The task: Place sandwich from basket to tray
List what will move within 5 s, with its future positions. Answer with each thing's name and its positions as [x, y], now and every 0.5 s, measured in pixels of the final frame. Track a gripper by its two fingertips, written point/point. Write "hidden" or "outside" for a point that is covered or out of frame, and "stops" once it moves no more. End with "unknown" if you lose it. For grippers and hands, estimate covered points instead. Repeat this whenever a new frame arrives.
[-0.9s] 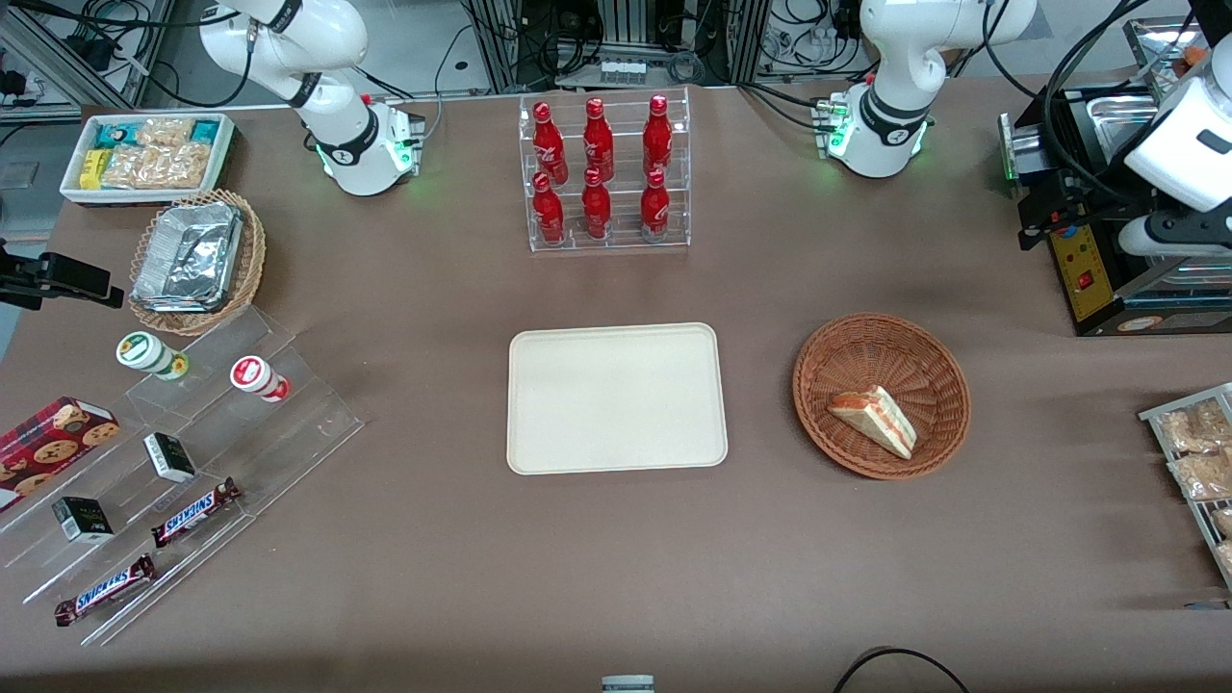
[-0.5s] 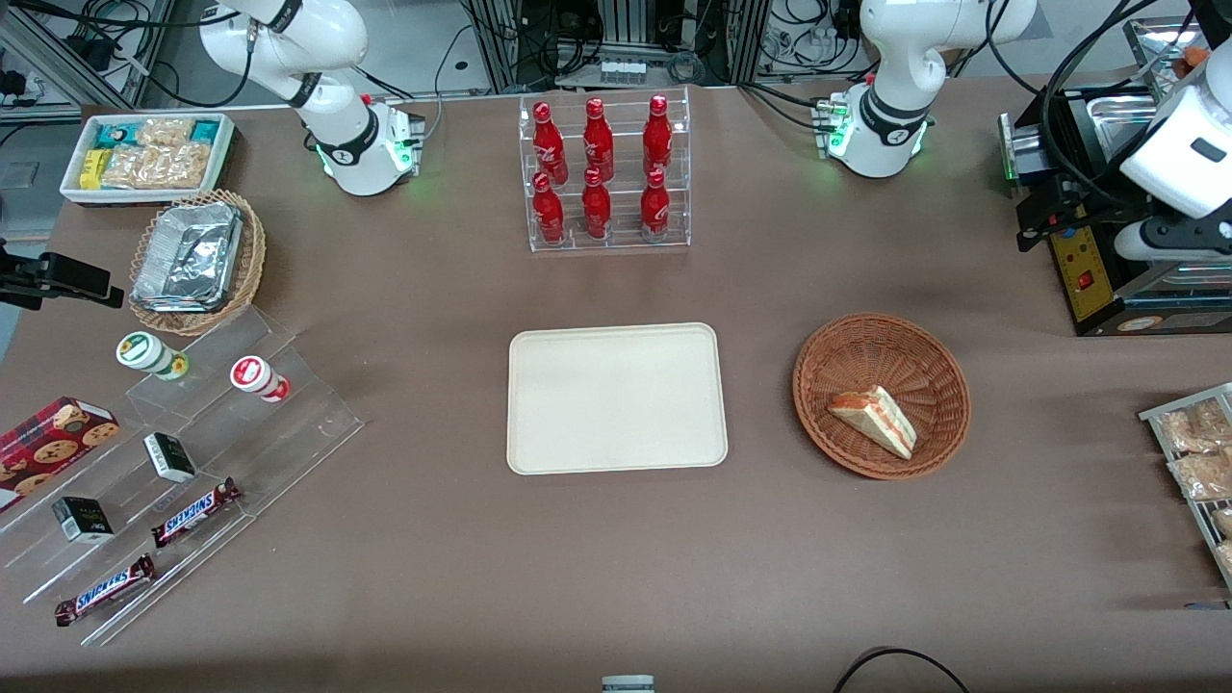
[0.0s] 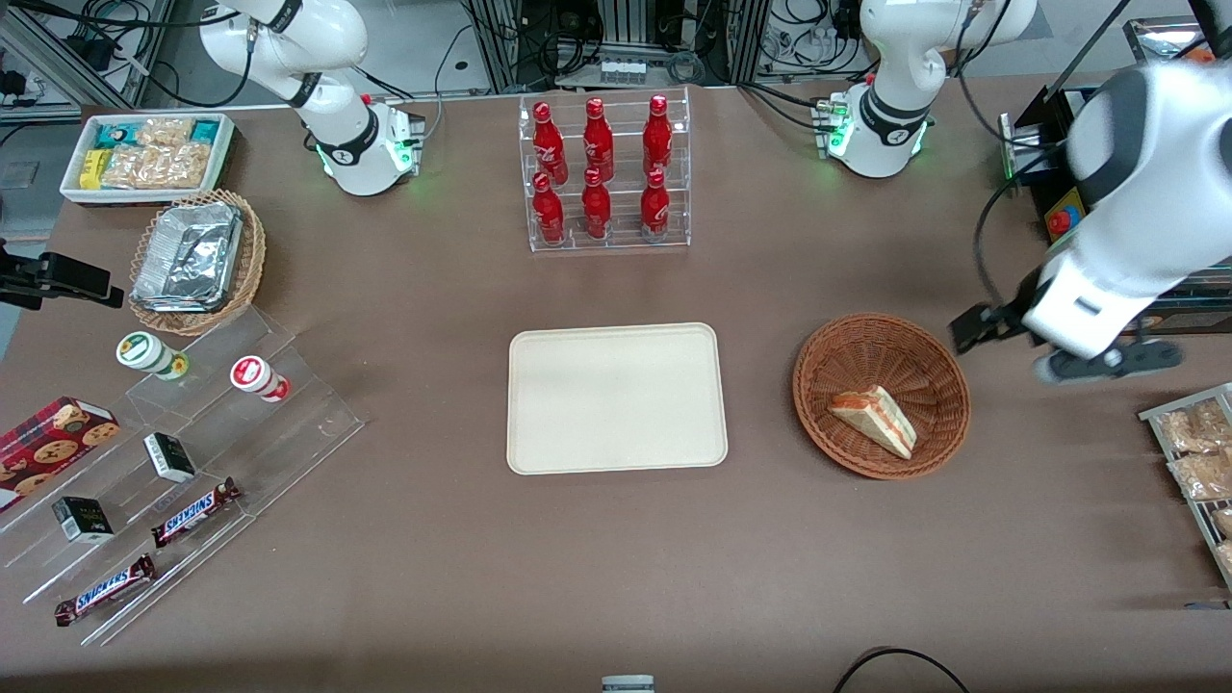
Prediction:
wedge sandwich: [874, 418] [874, 418] [874, 418] [874, 418] [877, 419] [854, 404] [745, 383] [616, 374] [608, 376] [608, 381] [605, 386]
gripper: [958, 349]/[1027, 339] [905, 391]/[945, 354] [878, 416]/[908, 376] [866, 425]/[895, 386] [862, 420]/[880, 396] [875, 390]/[888, 378] [719, 345]/[730, 341] [609, 341]/[619, 341] [608, 347]/[618, 348] [609, 353]/[619, 354] [602, 368]/[615, 369]

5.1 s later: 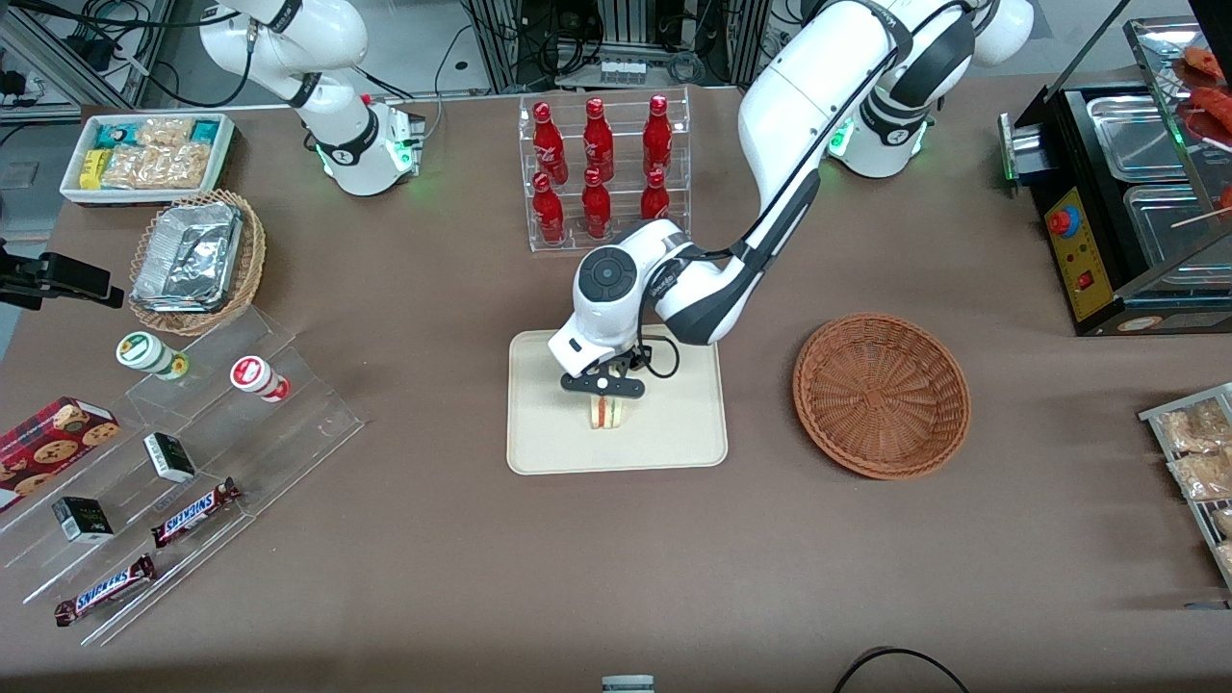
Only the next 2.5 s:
gripper: [600, 369]/[618, 370] [578, 370]/[632, 374] [668, 354]/[735, 341] [827, 310]/[903, 288] [959, 269]/[1040, 263] [1040, 239]/[1125, 241]

